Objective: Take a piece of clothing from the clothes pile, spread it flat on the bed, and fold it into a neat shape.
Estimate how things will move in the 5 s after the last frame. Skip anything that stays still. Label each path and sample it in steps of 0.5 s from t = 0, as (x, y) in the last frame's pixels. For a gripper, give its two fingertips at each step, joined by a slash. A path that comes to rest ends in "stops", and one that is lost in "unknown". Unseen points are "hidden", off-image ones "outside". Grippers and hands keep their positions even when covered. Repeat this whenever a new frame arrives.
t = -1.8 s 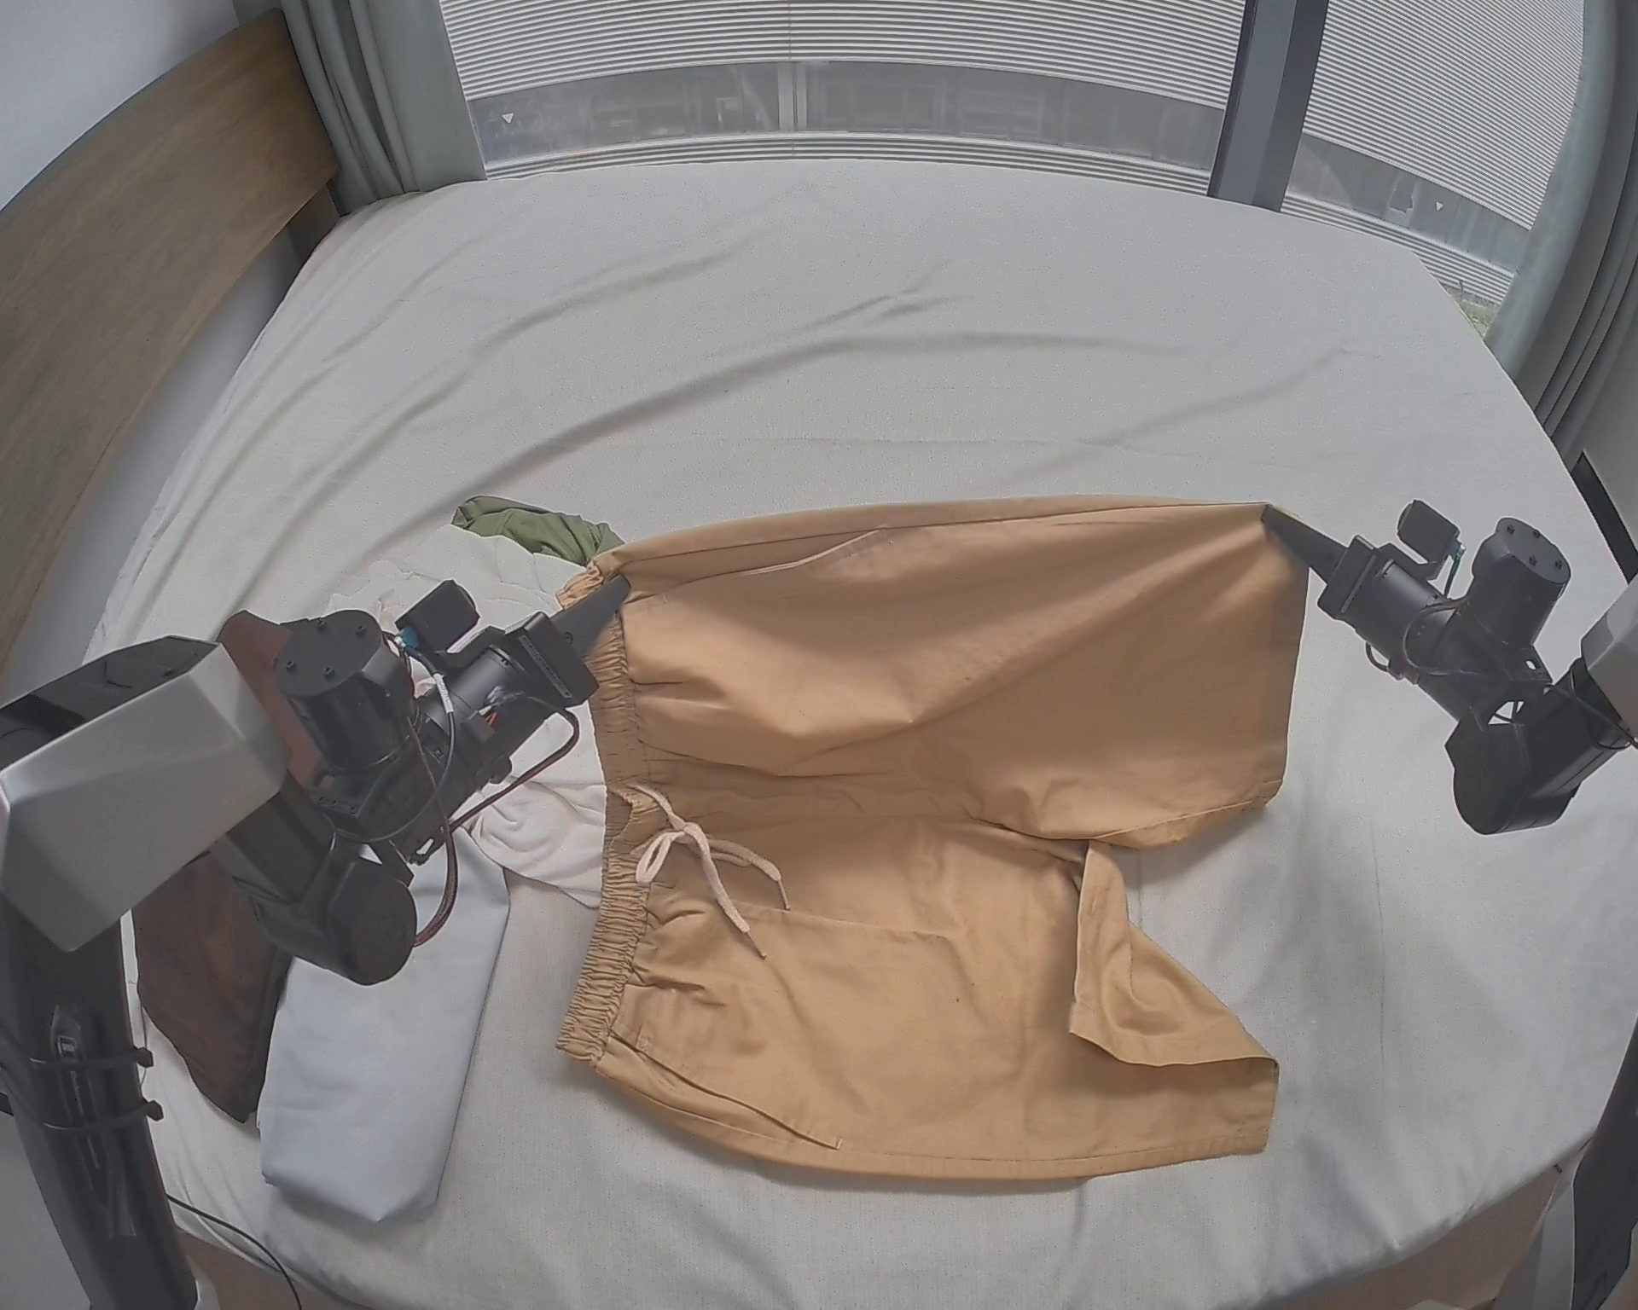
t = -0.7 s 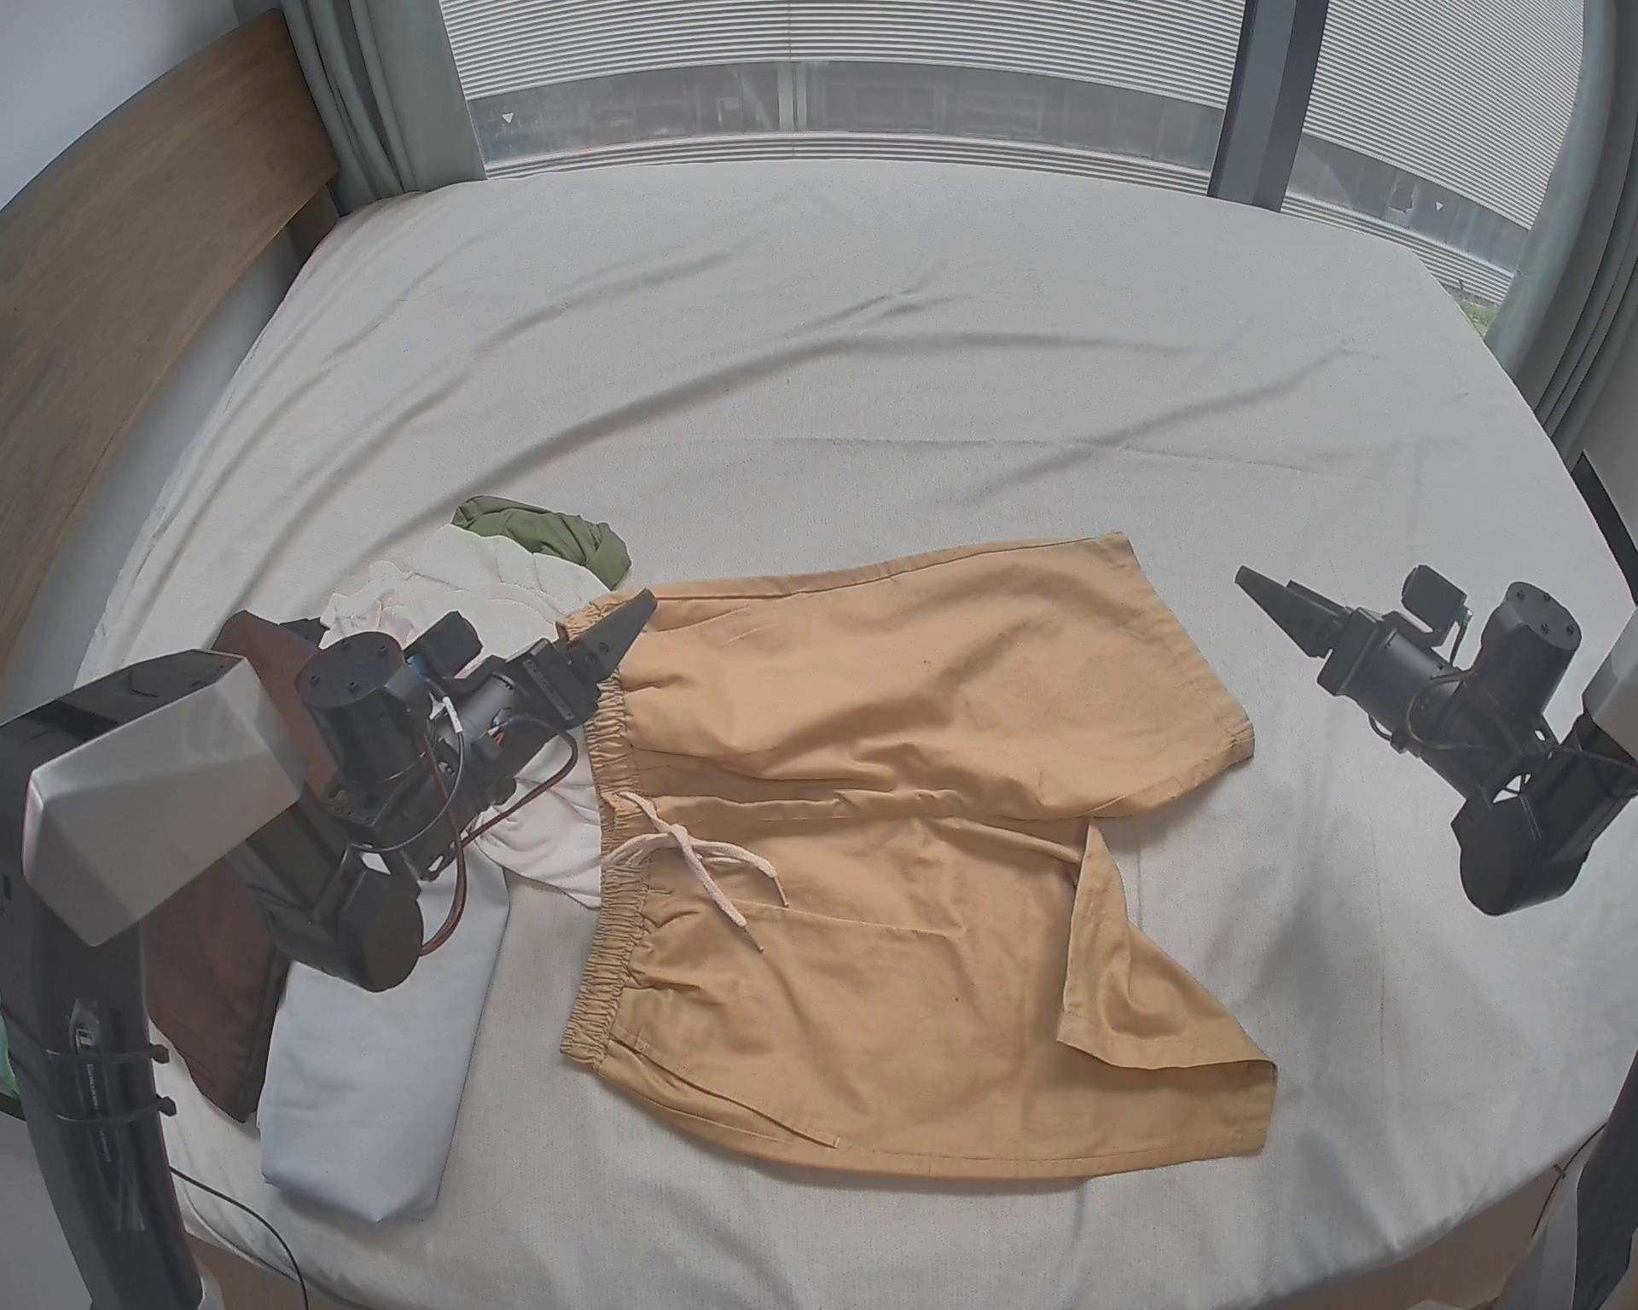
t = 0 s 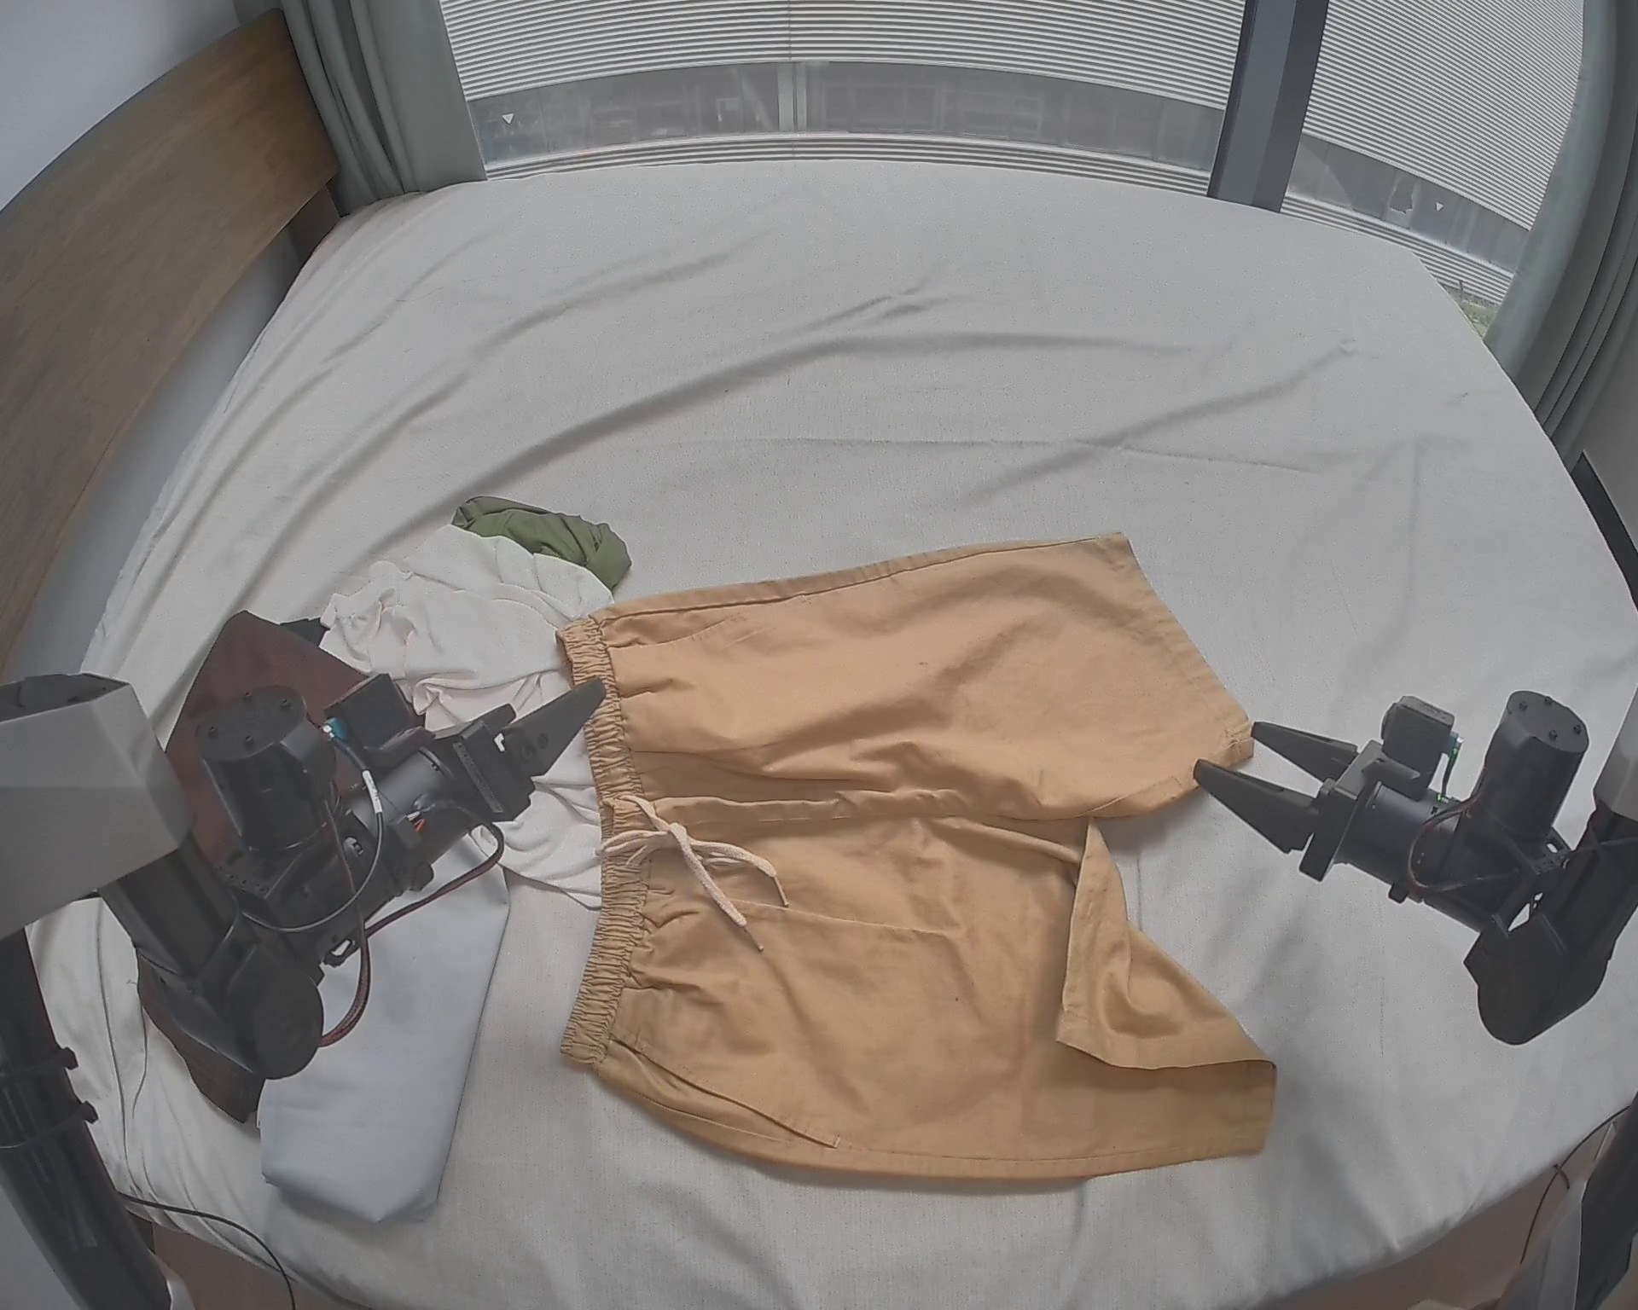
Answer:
robot's left gripper: (508, 710)/(596, 692) (517, 729)/(609, 721) (523, 734)/(616, 728) (532, 738)/(626, 733) (539, 741)/(633, 736) (541, 741)/(636, 737) (549, 742)/(644, 739) (551, 737)/(647, 734) stops
robot's right gripper: (1198, 768)/(1256, 729) (1110, 916)/(1171, 848) (1054, 1029)/(1115, 948) (1041, 1061)/(1102, 977) (1042, 1057)/(1106, 977) (1041, 1057)/(1105, 974) (1034, 1070)/(1097, 979) (1052, 1033)/(1085, 986) (1077, 1008)/(1092, 984) (1013, 1101)/(1078, 988) (1020, 1077)/(1087, 974)

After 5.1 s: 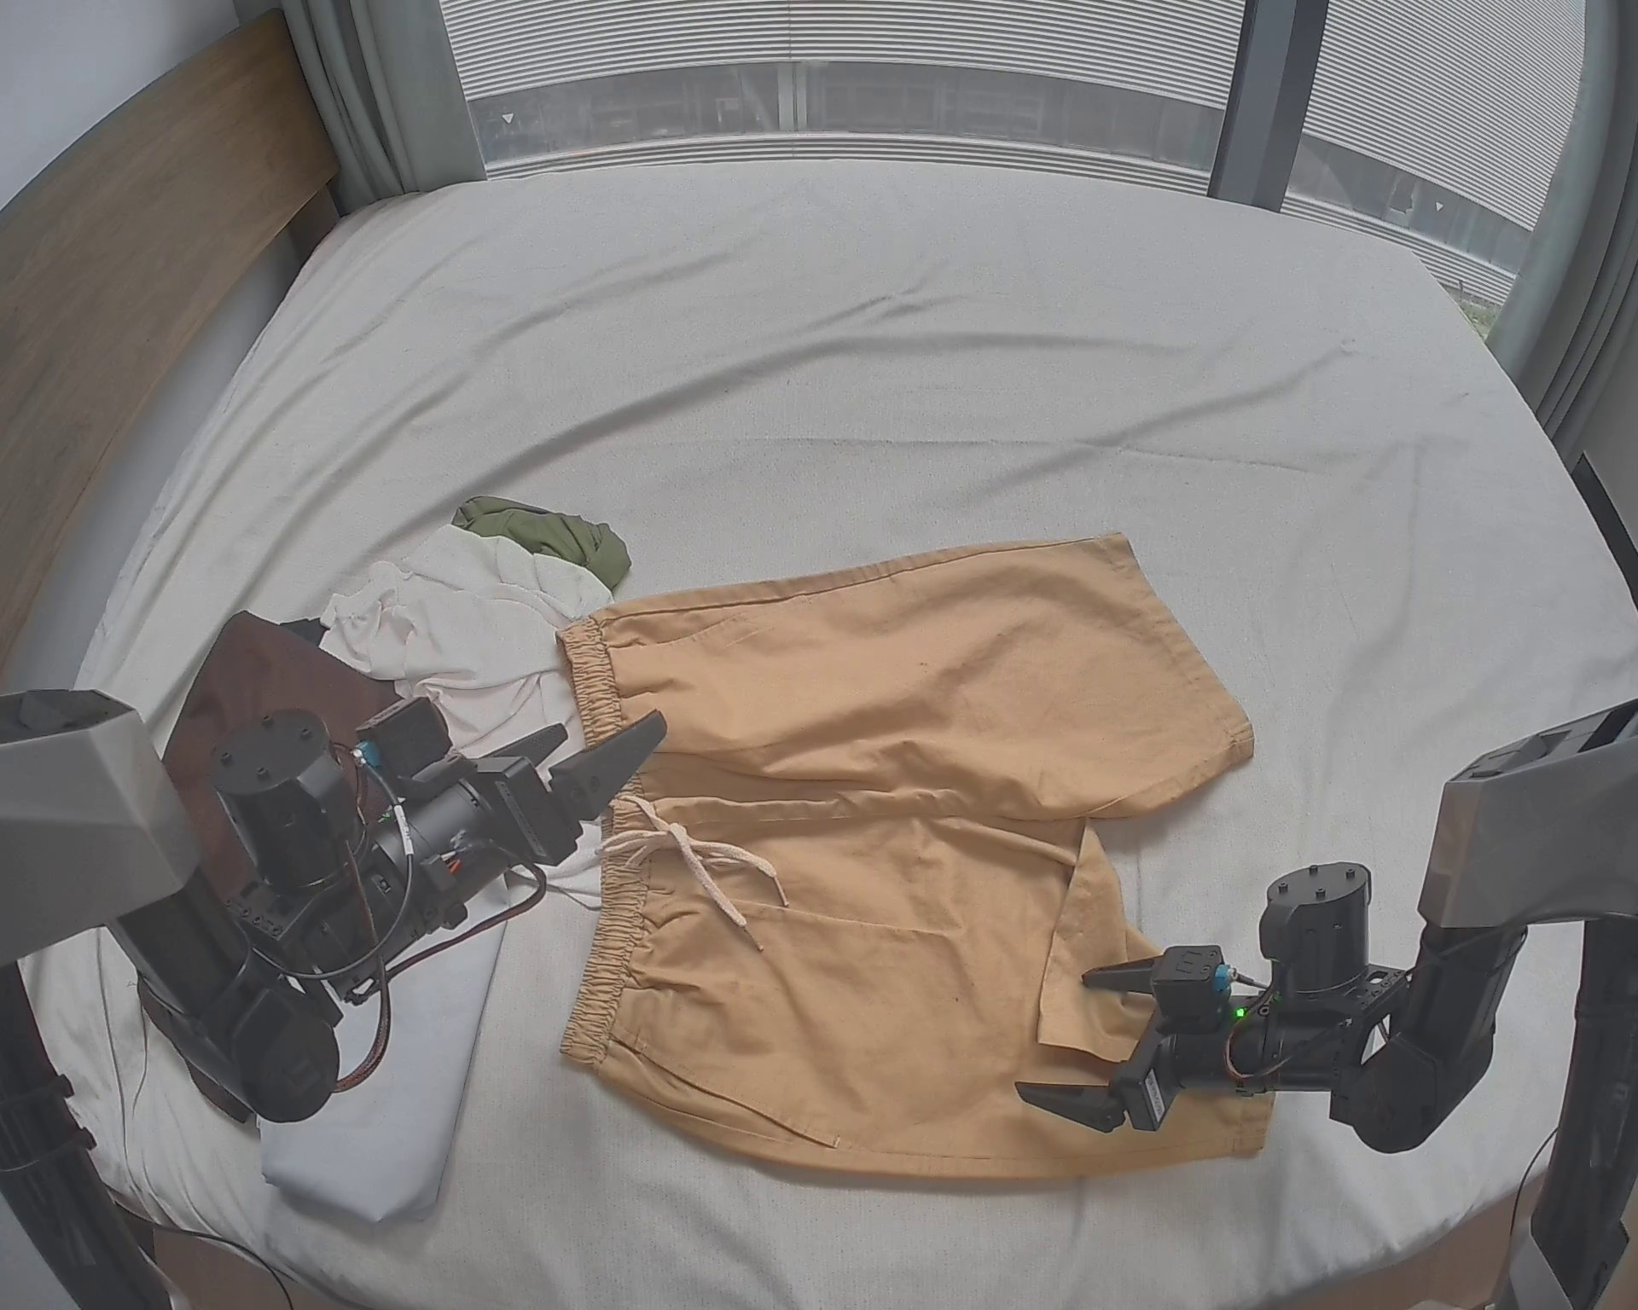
robot's left gripper: (564, 726)/(658, 717) (565, 713)/(658, 702) (563, 712)/(656, 702) (563, 711)/(656, 700) (564, 717)/(658, 707) (568, 733)/(662, 724) (568, 760)/(662, 751) (544, 834)/(640, 833) (520, 930)/(618, 948) (525, 995)/(622, 1013) (548, 1023)/(645, 1042)
robot's right gripper: (1022, 1077)/(1089, 973) (1038, 1057)/(1106, 957) (1081, 998)/(1085, 992) (1195, 912)/(1199, 907) (1223, 853)/(1227, 850) (1233, 839)/(1249, 828) (1256, 801)/(1339, 760) (1232, 754)/(1304, 728) (1170, 764)/(1245, 733) stops

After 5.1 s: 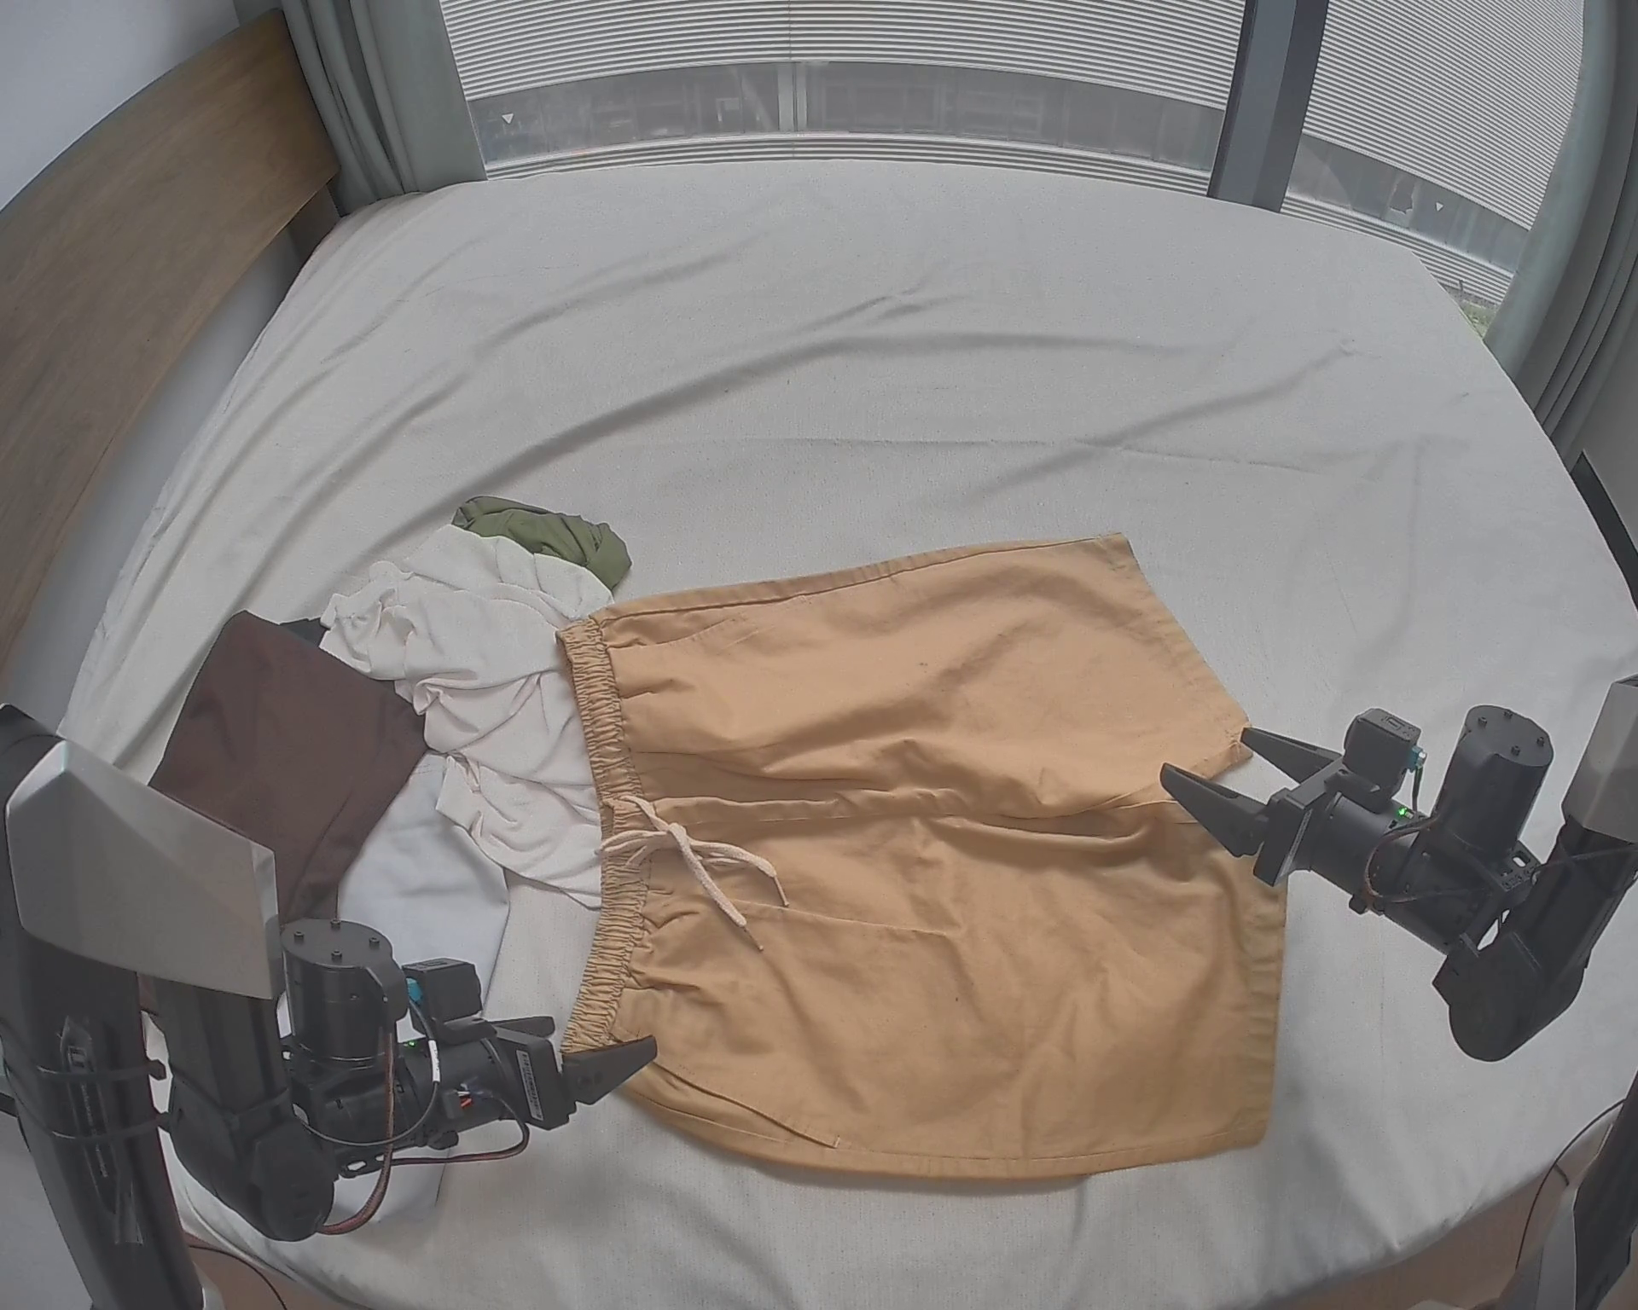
robot's left gripper: (556, 1026)/(653, 1046) (577, 1036)/(644, 1051) (603, 1041)/(609, 1042) (570, 1029)/(602, 1036) (551, 1022)/(648, 1041) (602, 1028)/(608, 1030) stops
robot's right gripper: (1170, 762)/(1250, 728) (1170, 765)/(1249, 731) (1172, 804)/(1253, 765) (1171, 838)/(1252, 795) (1170, 840)/(1251, 796) (1175, 857)/(1255, 813) (1206, 991)/(1287, 938) (1207, 1096)/(1286, 1044) (1208, 1141)/(1285, 1087) (1181, 1157)/(1250, 1105) (1179, 1159)/(1241, 1108)

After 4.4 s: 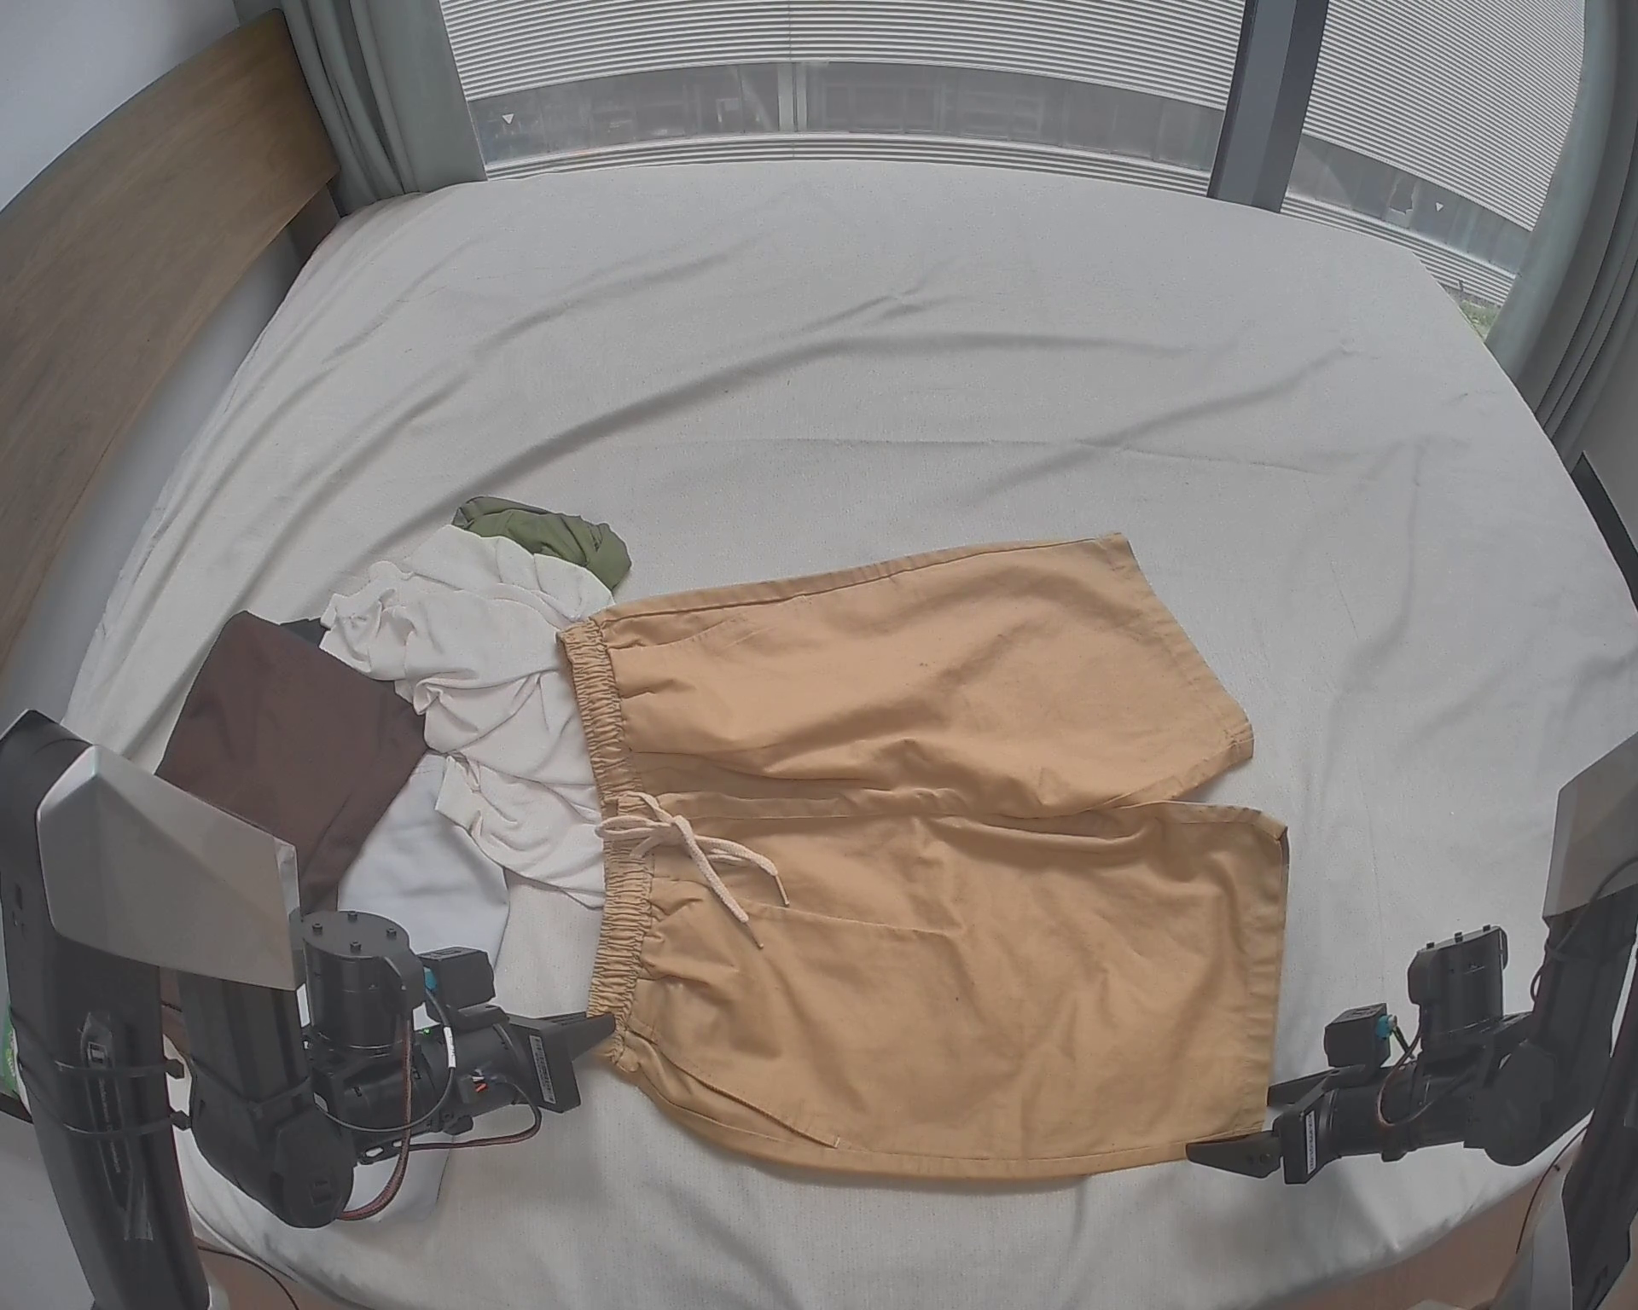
robot's left gripper: (604, 1019)/(611, 1020) (604, 1018)/(611, 1019) (604, 1018)/(611, 1020) (605, 1020)/(611, 1022) (605, 1021)/(611, 1022) (605, 1021)/(611, 1023) (605, 1019)/(612, 1020) (600, 1071)/(607, 1073) (590, 1100)/(596, 1102) (594, 1084)/(601, 1087) (604, 976)/(610, 977)
robot's right gripper: (1190, 1147)/(1263, 1095) (1176, 1164)/(1238, 1113) (1211, 1130)/(1222, 1121) (1220, 1123)/(1223, 1120) (1221, 1117)/(1233, 1108) (1206, 1135)/(1260, 1095) (1233, 1119)/(1237, 1116) (1245, 1148)/(1249, 1145) (1253, 1158)/(1257, 1155) (1259, 1130)/(1262, 1126) (1271, 980)/(1274, 978)

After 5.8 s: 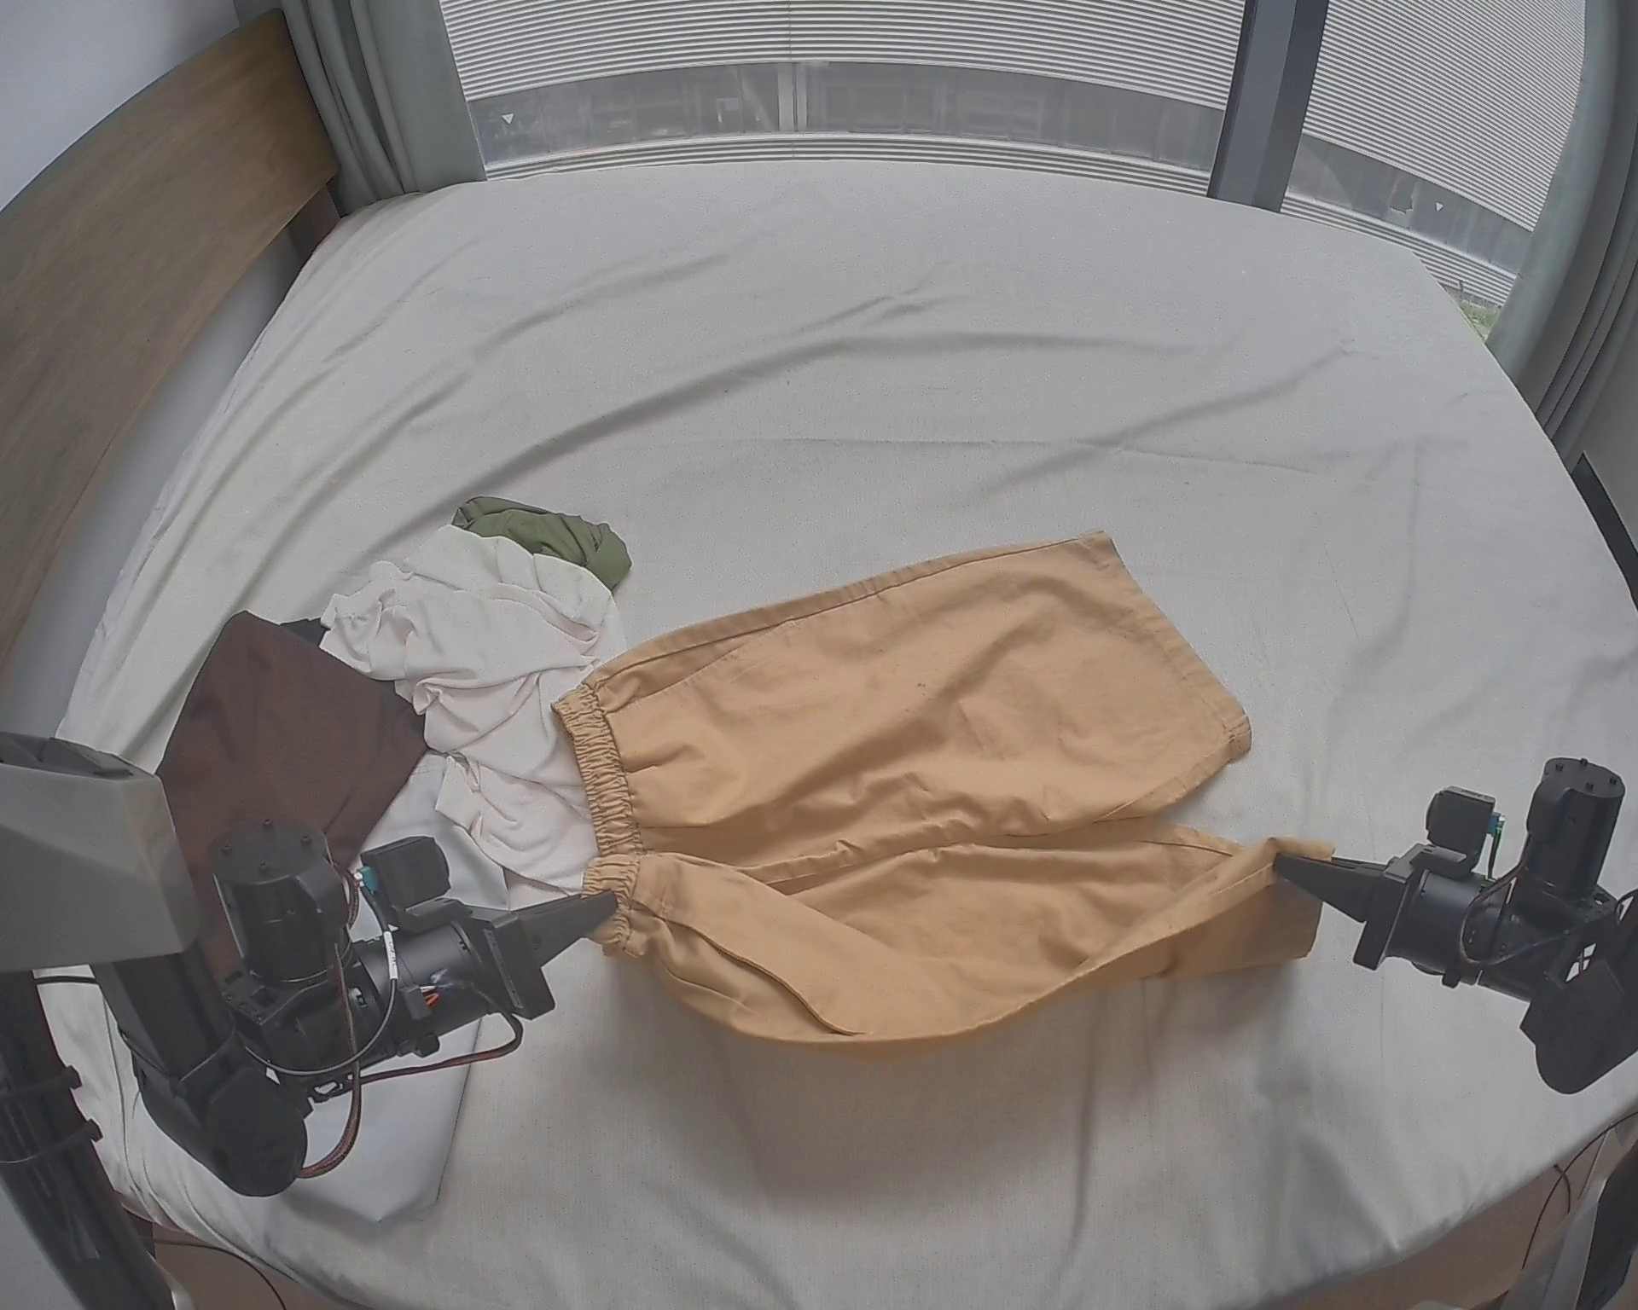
tan drawstring shorts: (939, 806) (944, 788) (948, 770) (950, 755) (951, 739) (950, 728) (947, 721) (945, 713) stops
robot's left gripper: (604, 897)/(610, 898) (596, 878)/(602, 878) (588, 831)/(594, 830) (581, 808)/(587, 807) (575, 782)/(581, 781) (577, 779)/(583, 778) (570, 765)/(576, 763) (570, 758)/(576, 756) (554, 732)/(560, 730) stops
robot's right gripper: (1282, 851)/(1285, 850) (1281, 779)/(1284, 779) (1265, 711)/(1268, 710) (1244, 628)/(1248, 628) (1232, 567)/(1235, 567) (1219, 535)/(1223, 536) (1192, 514)/(1196, 514) (1180, 494)/(1184, 495) (1167, 495)/(1170, 496) stops

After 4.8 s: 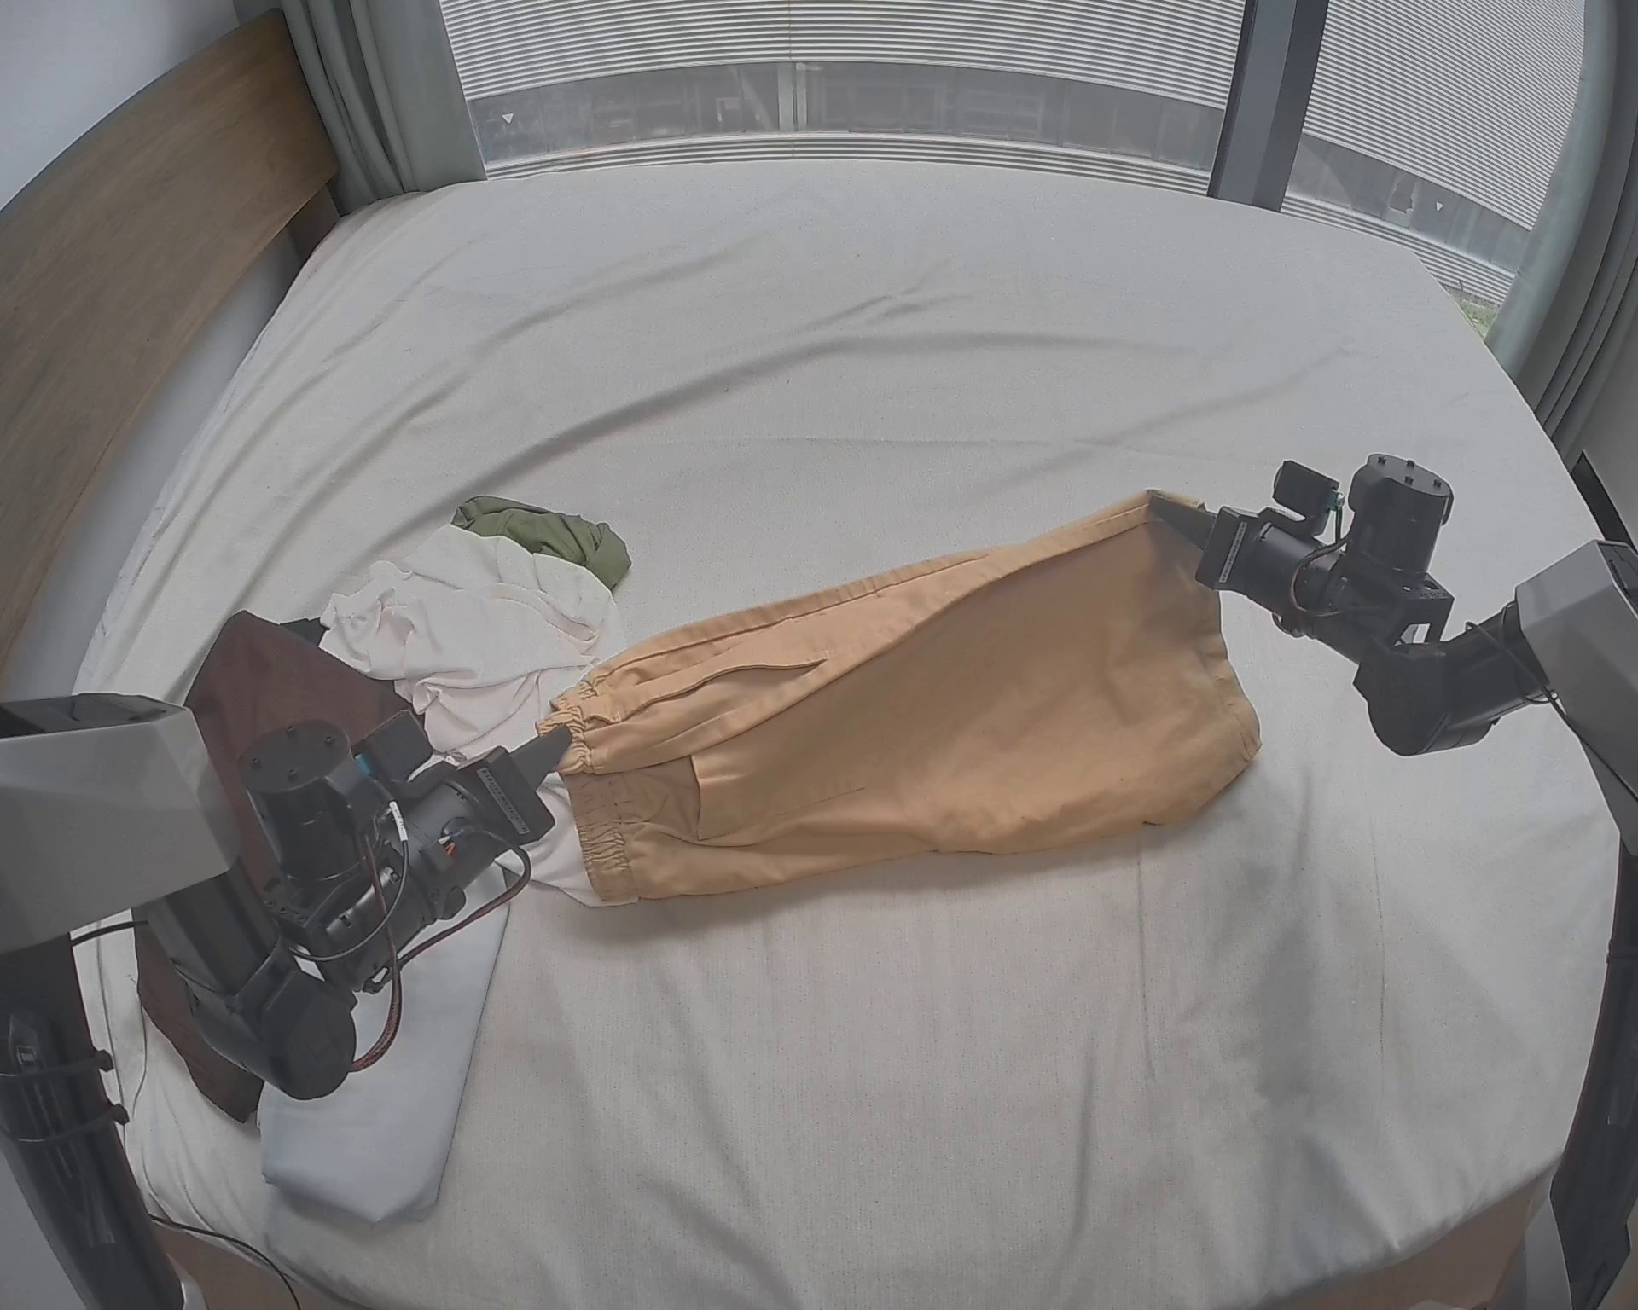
robot's left gripper: (557, 734)/(563, 732) (510, 733)/(586, 697) (494, 713)/(577, 671) (492, 705)/(576, 664) (531, 715)/(617, 684) (542, 714)/(638, 701) (538, 725)/(634, 711) (537, 735)/(633, 721) (539, 746)/(635, 734) stops
robot's right gripper: (1158, 496)/(1162, 497) (1158, 497)/(1162, 498) (1123, 480)/(1187, 490) (1128, 530)/(1200, 538) (1197, 611)/(1257, 612) (1186, 679)/(1247, 674) (1159, 751)/(1223, 740) (1142, 800)/(1208, 788) (1143, 834)/(1209, 825) (1140, 848)/(1208, 840) (1110, 815)/(1183, 812)

